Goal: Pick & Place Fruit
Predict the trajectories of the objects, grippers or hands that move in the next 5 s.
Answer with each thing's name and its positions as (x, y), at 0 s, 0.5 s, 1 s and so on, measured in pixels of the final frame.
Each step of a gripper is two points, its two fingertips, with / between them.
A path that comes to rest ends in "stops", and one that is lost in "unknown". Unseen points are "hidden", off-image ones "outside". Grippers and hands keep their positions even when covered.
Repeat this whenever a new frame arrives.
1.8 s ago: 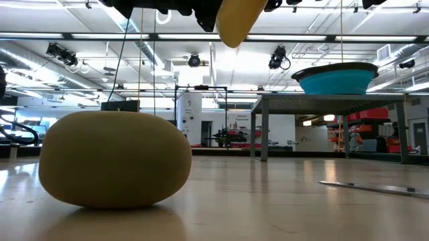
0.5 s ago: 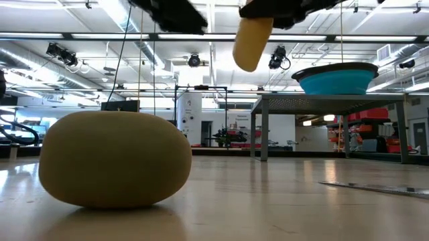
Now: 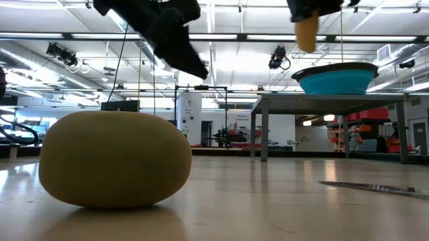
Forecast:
yellow banana: (306, 28) (339, 32) (336, 48) hidden hidden hidden hidden hidden hidden hidden hidden
robot's left gripper: (205, 77)/(207, 73) (208, 82)/(209, 79) (208, 79)/(208, 75) (208, 79)/(208, 75) (208, 80)/(207, 76) (205, 83)/(204, 79) (204, 84)/(202, 81) (204, 84)/(202, 81) (203, 84)/(202, 81) (197, 90)/(189, 83) (191, 90)/(180, 79)
robot's right gripper: (291, 20)/(305, 18) (321, 30)/(335, 22) (314, 47)/(327, 40) (317, 57)/(334, 46) (300, 52)/(317, 45) (290, 53)/(306, 61) (302, 57)/(319, 67) (310, 67)/(329, 73) (302, 57)/(317, 66) (296, 19)/(293, 40) (315, 18)/(295, 47)

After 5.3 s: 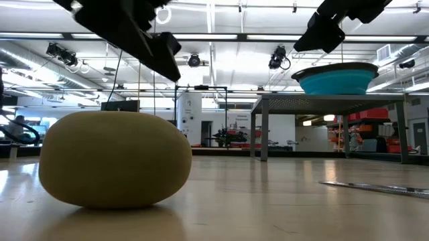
robot's left gripper: (177, 78)/(151, 59) (186, 33)/outside (189, 35)/(167, 0) (194, 38)/(177, 13) (198, 40)/(186, 22) (198, 43)/(193, 26) (209, 24)/outside (207, 28)/outside (227, 38)/(248, 3) stops
robot's right gripper: (320, 14)/(296, 49) (325, 8)/(295, 52) outside/(290, 37) outside/(282, 41) outside/(301, 50) outside/(378, 34) outside outside outside outside outside

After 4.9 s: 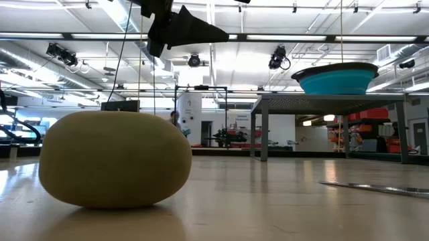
small red fruit: hidden hidden hidden hidden hidden hidden hidden hidden (310, 28) (322, 38) (333, 53)
robot's left gripper: (228, 38)/(249, 2) (228, 38)/(249, 2) (228, 37)/(248, 1) (227, 39)/(247, 3) (226, 39)/(247, 4) (226, 39)/(247, 4) (226, 39)/(247, 4) (226, 39)/(247, 3) (226, 40)/(246, 5) (222, 41)/(241, 6) (221, 40)/(240, 5)
robot's right gripper: outside outside outside outside outside outside outside outside/(413, 37) (303, 19)/(304, 23) (315, 35)/(320, 36) (324, 53)/(332, 53)

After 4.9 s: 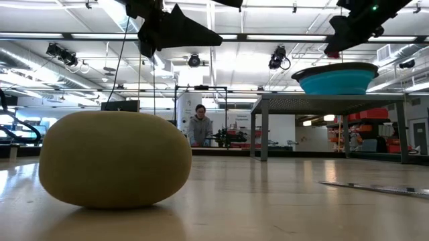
brown kiwi: (115, 159) (115, 159) (115, 159) (115, 159) (115, 159) (115, 159) (129, 156) (153, 156) (186, 138) (225, 94) (260, 40)
robot's left gripper: (221, 40)/(240, 4) (223, 41)/(240, 1) outside outside (196, 54)/outside (167, 103)/(140, 64) (150, 140)/(118, 126) (153, 141)/(140, 144) (169, 148)/(163, 155) (232, 53)/(244, 67) (255, 22)/(265, 43)
robot's right gripper: (324, 53)/(331, 52) (315, 40)/(321, 47) (350, 17)/(327, 37) (384, 15)/(342, 36) (410, 43)/(352, 63) (414, 42)/(353, 65) (414, 44)/(354, 66) (414, 44)/(354, 66) (415, 47)/(355, 69) (326, 48)/(310, 62) (299, 9)/(290, 36)

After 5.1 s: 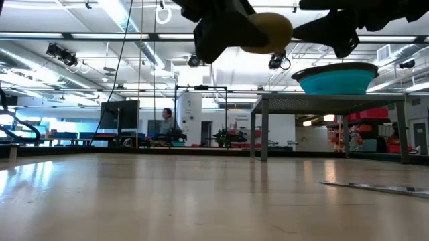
brown kiwi: (264, 33) (271, 23) (278, 14) (284, 8) (283, 18) (282, 29) (284, 47) (283, 38) (295, 31) (305, 31) (310, 36)
robot's left gripper: (256, 19)/(265, 41) outside/(277, 18) outside/(285, 8) outside/(285, 7) outside outside (264, 28)/(285, 1) (228, 37)/(238, 5) (234, 36)/(248, 10) (238, 62)/(249, 48) (234, 77)/(245, 70)
robot's right gripper: (299, 6)/(290, 33) outside/(284, 26) outside/(274, 28) outside/(275, 19) outside/(275, 22) (273, 19)/(278, 37) (276, 39)/(282, 51) (273, 38)/(279, 47) (289, 29)/(299, 33) (297, 33)/(307, 36) (300, 36)/(311, 38)

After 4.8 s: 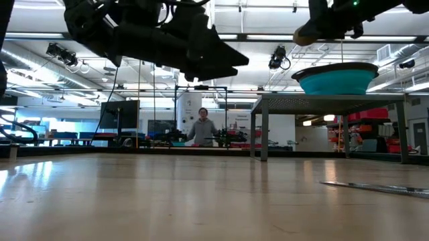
brown kiwi: (307, 35) (315, 38) (317, 52) hidden hidden hidden hidden hidden hidden hidden hidden
robot's left gripper: (236, 72)/(248, 62) (233, 84)/(244, 77) (232, 92)/(241, 86) (232, 92)/(241, 86) (233, 92)/(241, 86) (231, 95)/(240, 89) (228, 106)/(234, 103) (213, 94)/(214, 84) (214, 92)/(213, 79) (203, 97)/(202, 81) (194, 91)/(190, 68)
robot's right gripper: (298, 34)/(309, 38) (306, 38)/(319, 39) (309, 57)/(322, 58) (309, 60)/(325, 59) (297, 47)/(310, 50) (287, 33)/(295, 41) (300, 11)/(294, 42) (347, 33)/(333, 72) outside/(398, 82) outside outside

